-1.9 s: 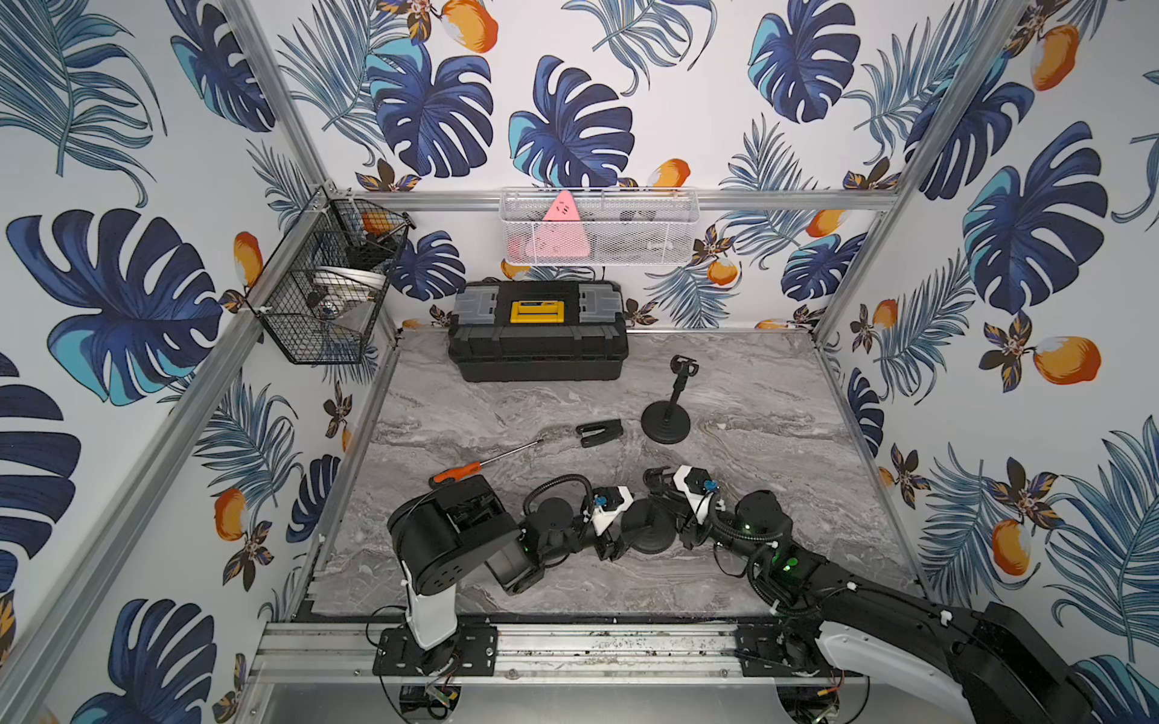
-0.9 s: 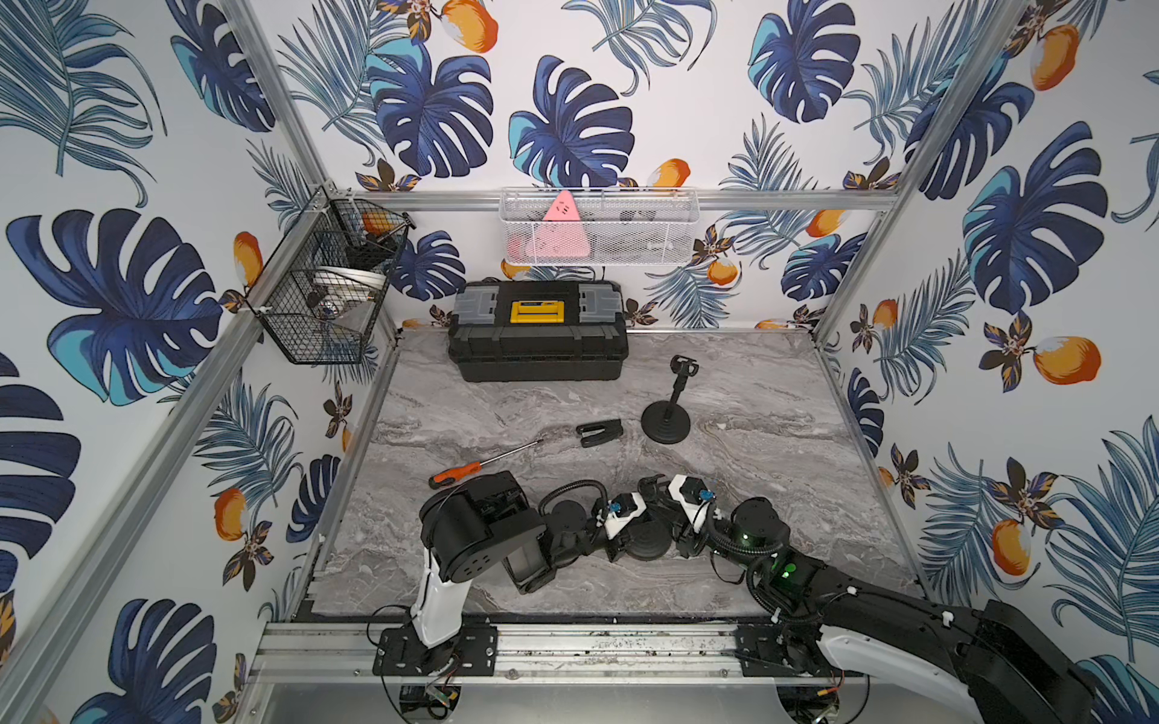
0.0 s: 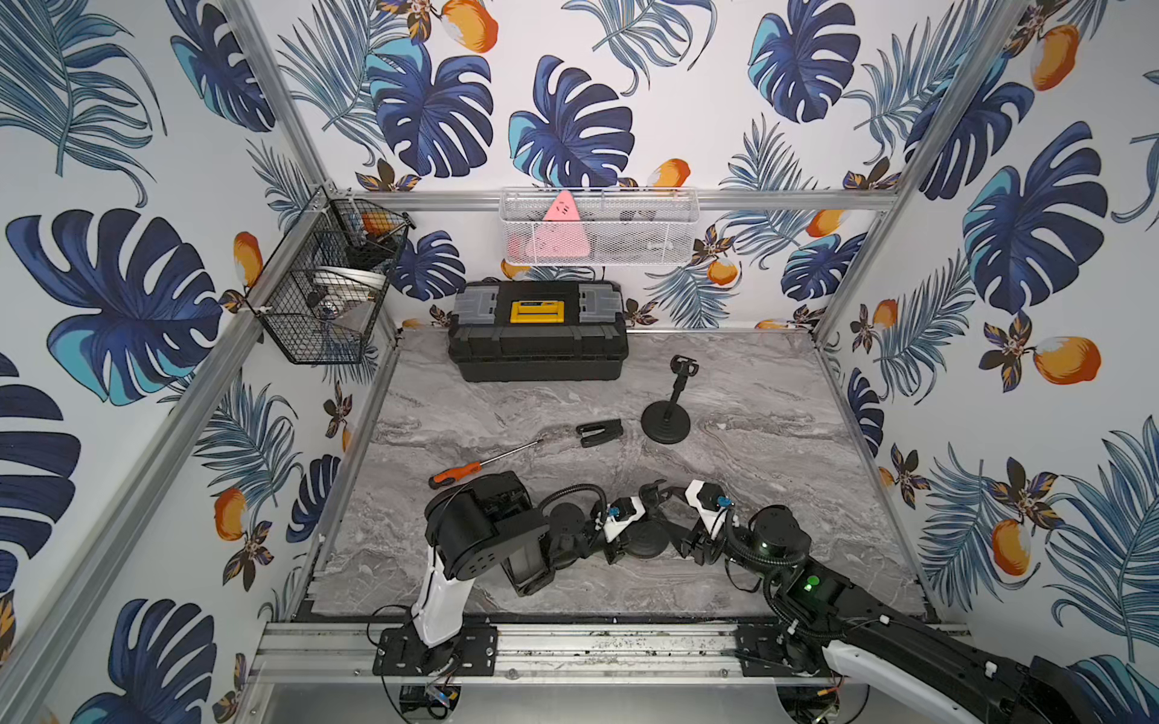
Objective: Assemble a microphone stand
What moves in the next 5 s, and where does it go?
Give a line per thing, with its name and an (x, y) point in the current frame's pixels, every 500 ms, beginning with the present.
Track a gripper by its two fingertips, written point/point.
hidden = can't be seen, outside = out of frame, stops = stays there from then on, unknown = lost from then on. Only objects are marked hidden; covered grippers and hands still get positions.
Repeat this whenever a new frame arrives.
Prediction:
robot's right gripper: (653, 517)/(670, 491) (658, 516)/(669, 490) (650, 511)/(653, 487) (638, 516)/(638, 494) (628, 507)/(628, 497) (627, 510)/(628, 498) (627, 509)/(633, 499) (632, 504)/(646, 491) (660, 499)/(677, 480) (633, 501)/(643, 476) (628, 504)/(631, 490)

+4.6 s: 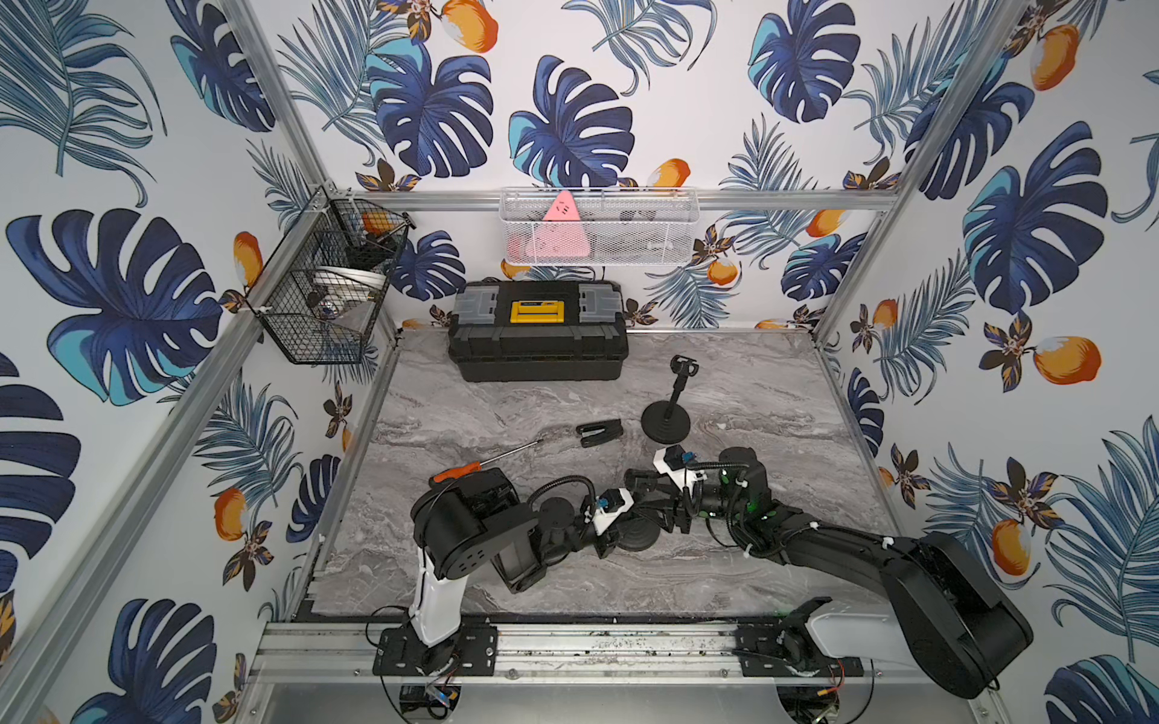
robot's left gripper: (636, 505)/(644, 520) (639, 506)/(648, 524) (638, 504)/(648, 525) (636, 503)/(646, 524) (637, 505)/(645, 521) (637, 506)/(644, 520) (636, 503)/(645, 522) (636, 499)/(647, 522) (621, 494)/(638, 520) (603, 496)/(623, 520) (593, 494)/(614, 516)
robot's right gripper: (632, 506)/(639, 482) (627, 501)/(629, 492) (627, 509)/(630, 499) (623, 503)/(630, 495) (623, 503)/(645, 486) (654, 490)/(673, 473) (648, 512)/(660, 486) (646, 509)/(659, 485) (651, 507)/(668, 486) (641, 519)/(655, 499) (639, 506)/(645, 499)

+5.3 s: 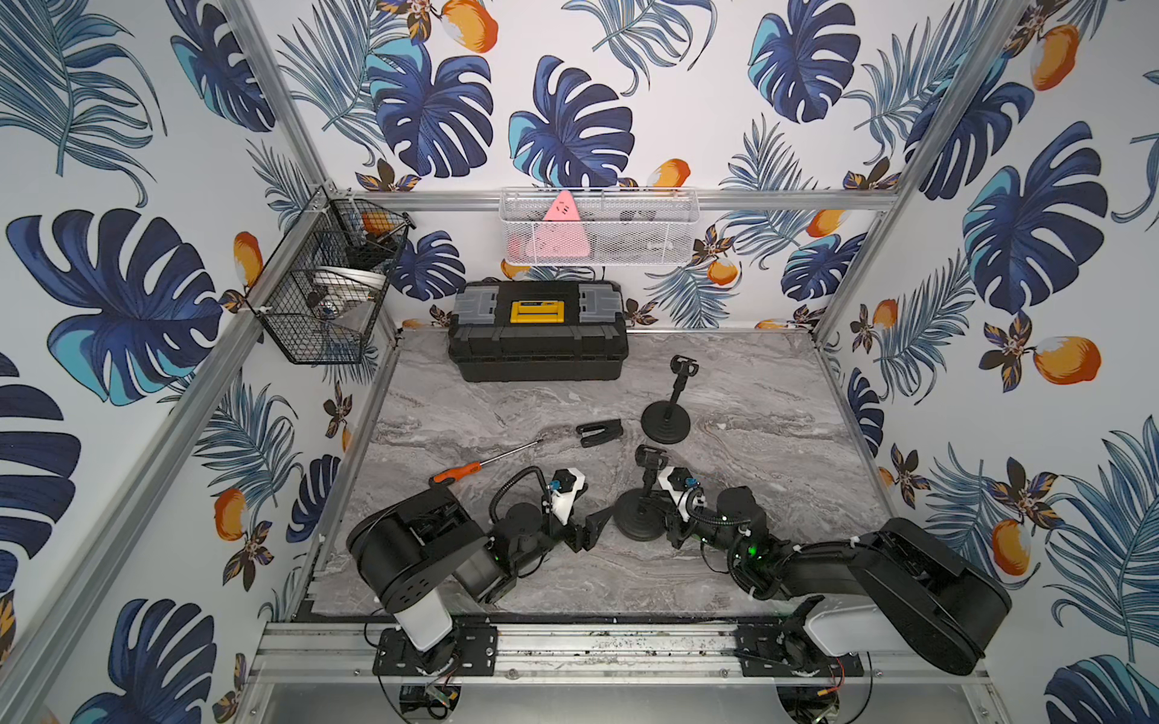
black round-base microphone stand: (641, 498) (641, 475) (640, 466) (637, 465) (633, 464) (625, 454) (598, 405) (581, 371) stops
robot's left gripper: (587, 486)/(613, 509) (577, 468)/(606, 476) (591, 490)/(614, 487) (608, 488)/(621, 483) (615, 484)/(620, 481) (610, 477)/(613, 476) (580, 421)/(582, 419) (557, 387)/(563, 385) (552, 387)/(559, 386) (550, 378)/(557, 378) (550, 377)/(558, 377)
robot's right gripper: (641, 499)/(644, 494) (640, 474)/(643, 469) (639, 465)/(642, 460) (636, 464)/(640, 459) (634, 464)/(637, 458) (628, 470)/(648, 440) (647, 482)/(678, 453) (650, 493)/(682, 469) (646, 497)/(677, 474) stops

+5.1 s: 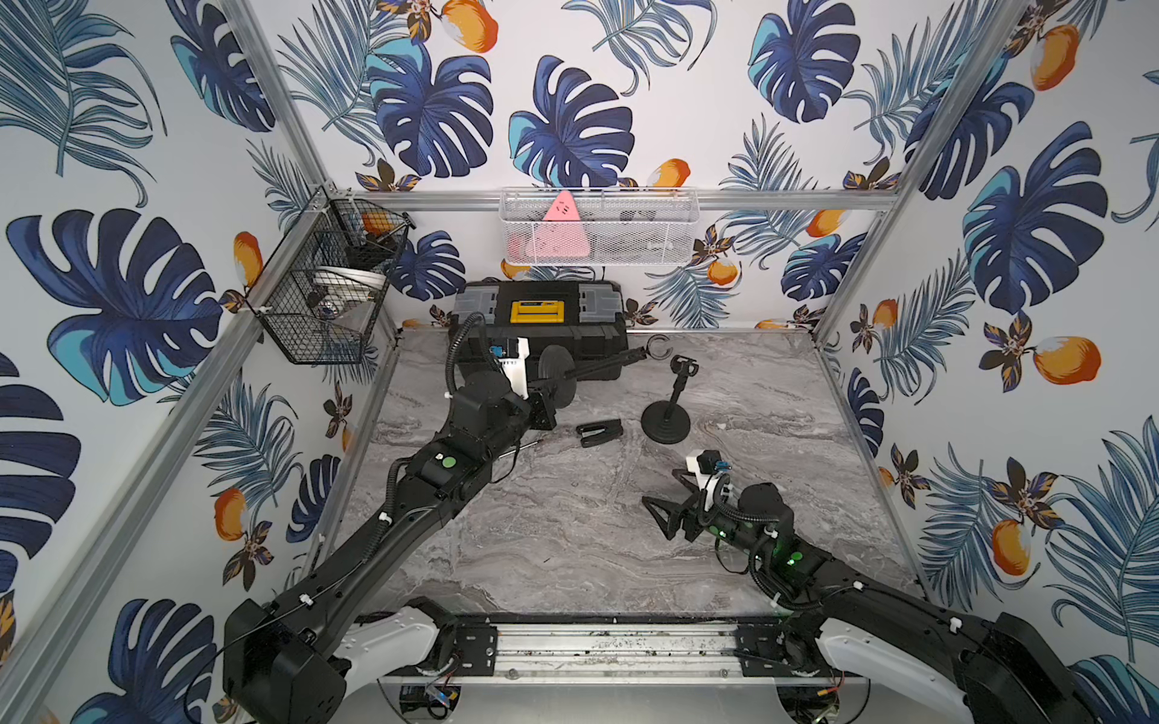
black round-base microphone stand: (581, 369) (579, 409) (589, 431) (596, 447) (608, 460) (618, 470) (619, 468) (624, 465) (634, 464) (641, 476) (643, 483)
robot's left gripper: (551, 381)/(559, 381) (558, 427)/(563, 424) (569, 451)/(572, 448) (577, 468)/(580, 465) (596, 484)/(599, 482) (599, 483)/(602, 481) (599, 483)/(602, 480) (598, 486)/(606, 479) (582, 482)/(597, 477) (554, 468)/(575, 466) (548, 468)/(570, 467)
robot's right gripper: (644, 498)/(673, 473) (645, 492)/(670, 468) (629, 471)/(651, 444) (630, 464)/(646, 443) (633, 449)/(652, 430) (638, 444)/(649, 433) (637, 441)/(643, 435) (635, 441)/(641, 434) (646, 441)/(653, 435) (648, 458)/(655, 452) (643, 461)/(650, 455)

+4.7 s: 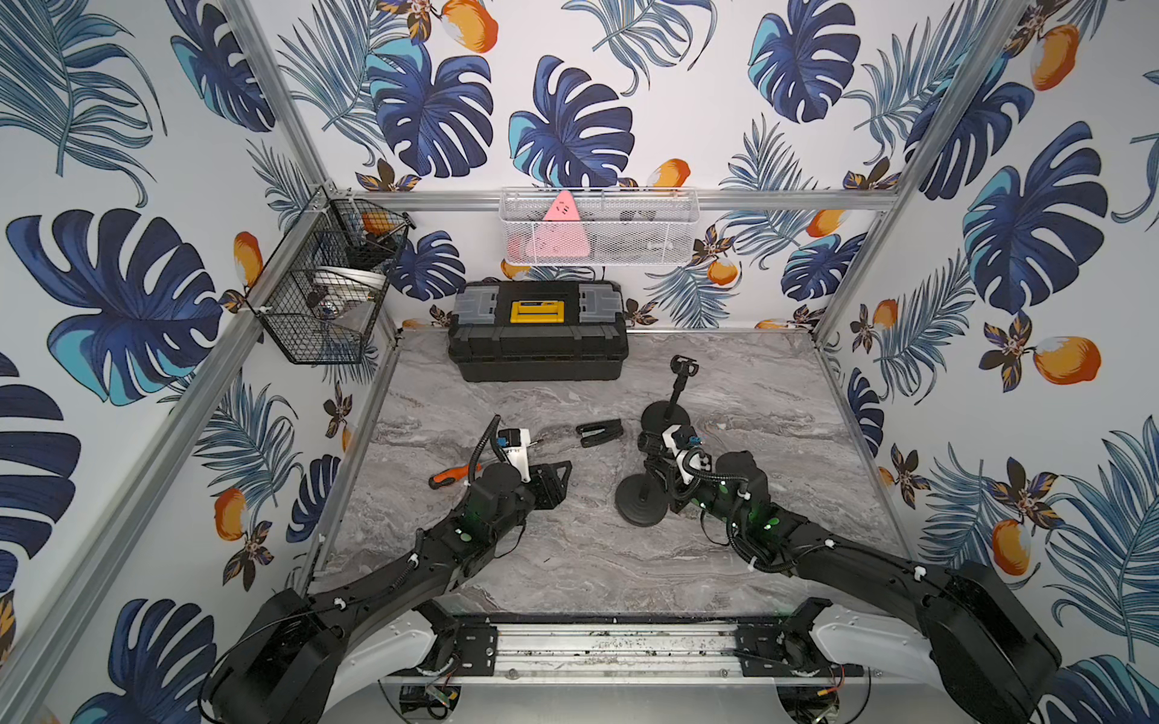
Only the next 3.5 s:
robot's left gripper: (549, 467)/(571, 465) (548, 469)/(572, 467) (529, 458)/(564, 460) (464, 429)/(509, 430) (458, 449)/(502, 453) (452, 449)/(496, 450) (460, 431)/(503, 433) (461, 432)/(504, 434)
robot's right gripper: (646, 461)/(653, 456) (638, 463)/(655, 449) (665, 473)/(700, 454) (743, 422)/(784, 429) (751, 441)/(790, 448) (748, 448)/(783, 455) (746, 425)/(784, 431) (743, 429)/(782, 436)

